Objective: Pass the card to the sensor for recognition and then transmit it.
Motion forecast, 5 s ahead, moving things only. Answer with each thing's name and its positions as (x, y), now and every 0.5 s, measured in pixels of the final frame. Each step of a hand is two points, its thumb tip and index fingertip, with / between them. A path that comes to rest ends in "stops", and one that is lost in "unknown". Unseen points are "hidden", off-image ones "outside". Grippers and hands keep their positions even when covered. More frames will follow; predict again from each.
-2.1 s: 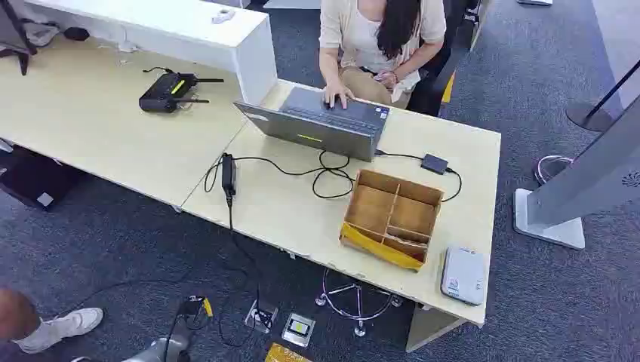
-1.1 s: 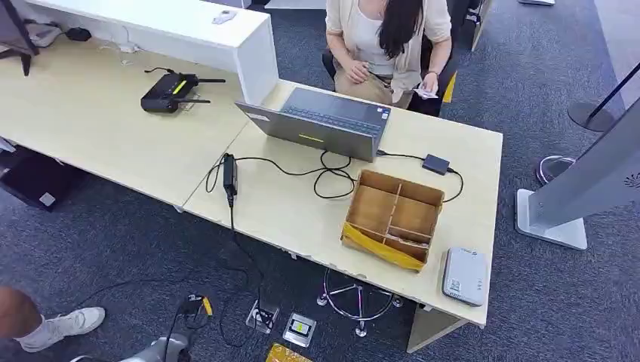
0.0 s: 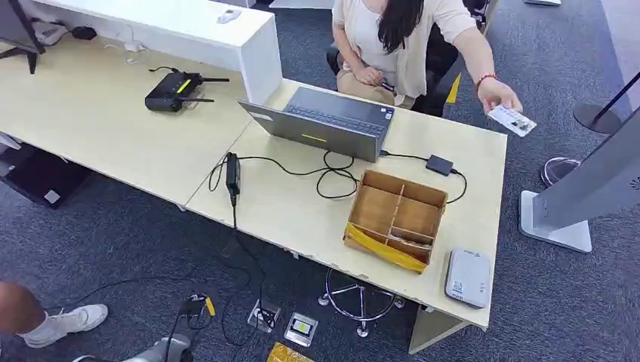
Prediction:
white ID card: (512, 120) (544, 120) (541, 115) (536, 133) (542, 159) (542, 165) (541, 172) (542, 175) (544, 175) (546, 176) hidden
human hand on the right: (506, 105)/(518, 114) (522, 112)/(539, 114) (518, 113)/(531, 114) (521, 128)/(537, 125) (540, 141)/(549, 143) (538, 151)/(547, 153) (536, 160)/(544, 164) (537, 165)/(545, 169) (539, 165)/(547, 169) (542, 168)/(550, 170) (547, 175)/(554, 175)
right robot hand: outside outside outside outside (608, 227)/(632, 183) (586, 212)/(609, 166) (564, 196)/(585, 148) (555, 190)/(575, 140) (556, 189)/(570, 148) (557, 188)/(564, 159) (556, 188)/(558, 166)

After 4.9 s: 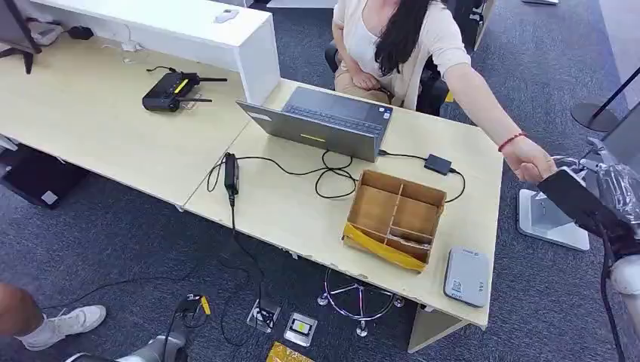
white ID card: hidden hidden hidden hidden (533, 250) (522, 274) (518, 276) (527, 254) (516, 261) (504, 273) (493, 280)
human hand on the right: (547, 175)/(553, 176) (549, 177)/(557, 173) (512, 159)/(520, 160) (475, 141)/(482, 147) (438, 123)/(445, 134) stops
right robot hand: (556, 188)/(558, 165) (556, 188)/(558, 168) (551, 209)/(552, 191) (545, 229)/(546, 213) (540, 250)/(540, 236) (529, 273)/(529, 256) (525, 275)/(526, 257) (535, 254)/(535, 238) (524, 260)/(524, 244) (512, 271)/(511, 253) (501, 277)/(499, 259)

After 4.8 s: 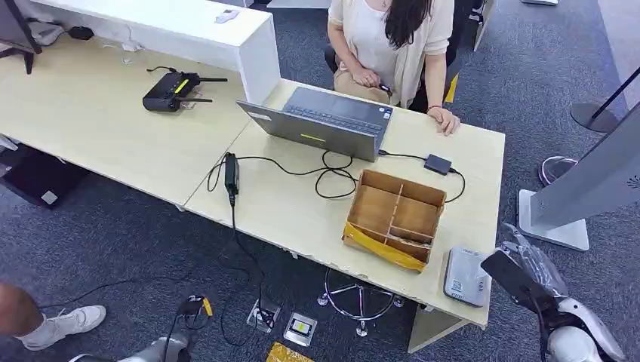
white ID card: (495, 278) (490, 284) (488, 290) (492, 284) (495, 278) (498, 273) hidden hidden hidden hidden hidden
human hand on the right: (438, 123)/(445, 134) (438, 123)/(445, 134) (438, 123)/(445, 134) (438, 123)/(445, 134) (438, 123)/(445, 134) (438, 122)/(445, 134) (438, 119)/(443, 131) (437, 115)/(441, 129) (470, 119)/(481, 122) (502, 125)/(516, 120) (512, 129)/(525, 124)
right robot hand: (503, 275)/(501, 256) (498, 281)/(497, 263) (498, 288)/(498, 272) (500, 283)/(500, 267) (503, 277)/(502, 261) (505, 262)/(504, 246) (505, 209)/(506, 192) (505, 155)/(507, 138) (504, 126)/(506, 111) (506, 134)/(507, 121) (508, 144)/(508, 129)

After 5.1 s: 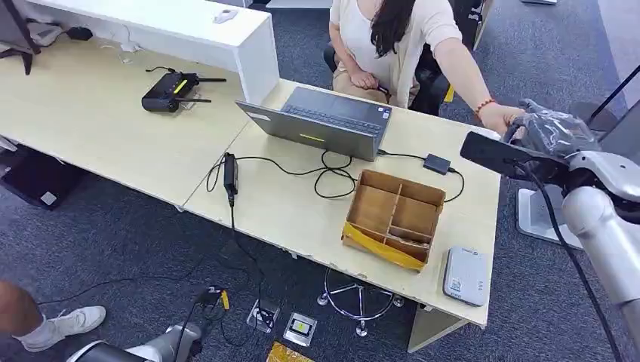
human hand on the right: (513, 130)/(526, 125) (464, 124)/(477, 127) (415, 118)/(427, 130) (407, 129)/(422, 141) (408, 129)/(429, 138) (410, 130)/(426, 137) stops
right robot hand: (508, 146)/(508, 131) (513, 148)/(514, 117) (518, 151)/(521, 103) (545, 175)/(542, 128) (572, 180)/(572, 133) (574, 197)/(585, 154) (546, 234)/(562, 191) (523, 243)/(539, 194) (499, 251)/(517, 197) (471, 254)/(486, 193) (453, 246)/(468, 185)

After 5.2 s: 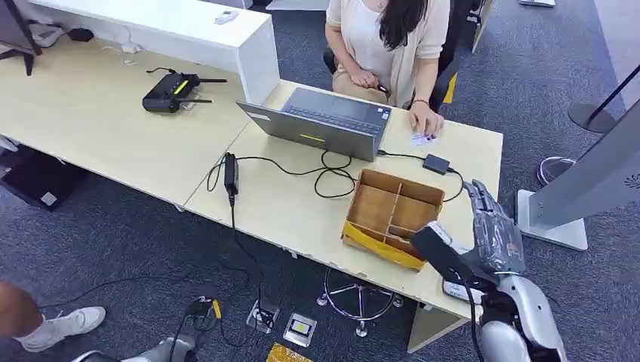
right robot hand: (449, 241)/(465, 183) (443, 240)/(455, 187) (439, 242)/(450, 193) (430, 244)/(443, 197) (422, 245)/(434, 201) (427, 242)/(438, 199) (434, 239)/(447, 196) (438, 240)/(451, 198) (439, 243)/(452, 203) (436, 245)/(449, 206) (429, 244)/(443, 205)

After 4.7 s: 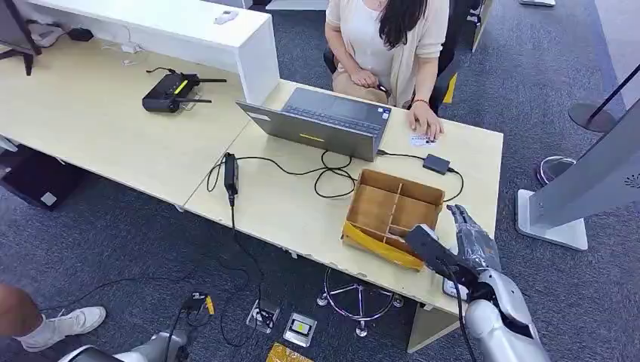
right robot hand: (434, 245)/(447, 206) (426, 244)/(440, 205) (425, 243)/(438, 216) (424, 242)/(437, 228) (424, 243)/(434, 230) (425, 244)/(437, 215) (436, 233)/(449, 193) (454, 215)/(467, 172) (449, 227)/(460, 182) (431, 251)/(440, 202) (421, 256)/(430, 200)

